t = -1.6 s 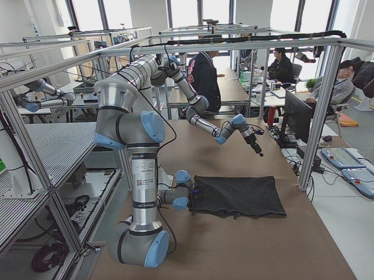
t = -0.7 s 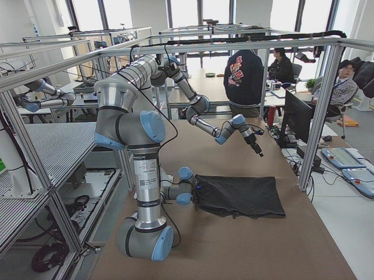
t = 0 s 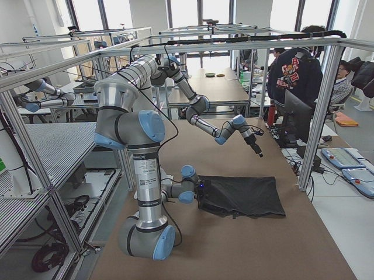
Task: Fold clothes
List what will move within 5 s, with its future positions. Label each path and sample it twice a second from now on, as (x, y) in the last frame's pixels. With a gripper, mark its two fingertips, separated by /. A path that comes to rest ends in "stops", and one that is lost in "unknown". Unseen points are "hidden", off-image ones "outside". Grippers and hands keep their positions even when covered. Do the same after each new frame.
left gripper: (200, 209)/(200, 207) (205, 211)/(204, 207) (209, 213)/(208, 207) (209, 214)/(209, 208) (210, 215)/(209, 209) (210, 214)/(210, 211) (210, 211)/(210, 208) (210, 208)/(210, 206) stops
right gripper: (261, 157)/(262, 156) (261, 157)/(262, 156) (261, 157)/(262, 156) (261, 157)/(262, 156) (261, 157)/(262, 156) (261, 157)/(262, 156) (248, 157)/(252, 157) (235, 158)/(241, 158) (222, 163)/(227, 163) (203, 171)/(207, 173) (198, 173)/(202, 174)

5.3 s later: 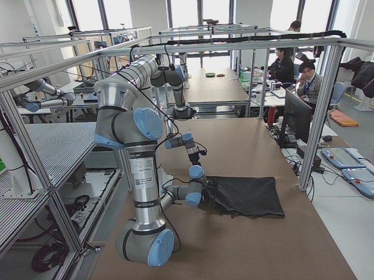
black garment: (241, 196) (241, 196) (240, 195) (235, 196) (232, 197) (235, 198) (239, 198) (241, 199) (243, 199) stops
left gripper: (212, 208)/(212, 206) (212, 208)/(212, 206) (212, 208)/(212, 206) (208, 208)/(208, 206) (206, 208)/(206, 206) (214, 207)/(214, 204) (222, 205)/(222, 203) (230, 206)/(230, 204) (237, 207)/(237, 205) (241, 209)/(241, 206) (241, 206)/(241, 203)
right gripper: (197, 173)/(200, 174) (195, 172)/(198, 172) (194, 170)/(196, 170) (192, 165)/(194, 165) (192, 160)/(194, 160) (203, 159)/(205, 158) (214, 158)/(216, 157) (224, 159)/(226, 158) (234, 161)/(236, 160) (240, 164)/(242, 164) (243, 161)/(246, 160)

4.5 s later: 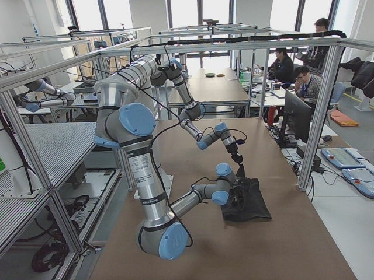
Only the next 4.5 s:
left gripper: (241, 209)/(241, 206) (241, 205)/(241, 203) (241, 202)/(241, 200) (241, 199)/(241, 197) (247, 199)/(247, 197) (252, 199)/(252, 197) (266, 203)/(264, 200) (289, 212)/(282, 205) (307, 239)/(294, 227) (315, 261)/(299, 248)
right gripper: (240, 164)/(242, 164) (243, 160)/(247, 160) (246, 156)/(252, 156) (249, 152)/(256, 152) (249, 151)/(255, 151) (248, 149)/(255, 149) (248, 148)/(255, 149) (251, 143)/(257, 143) (252, 132)/(256, 132) (251, 125)/(253, 125)

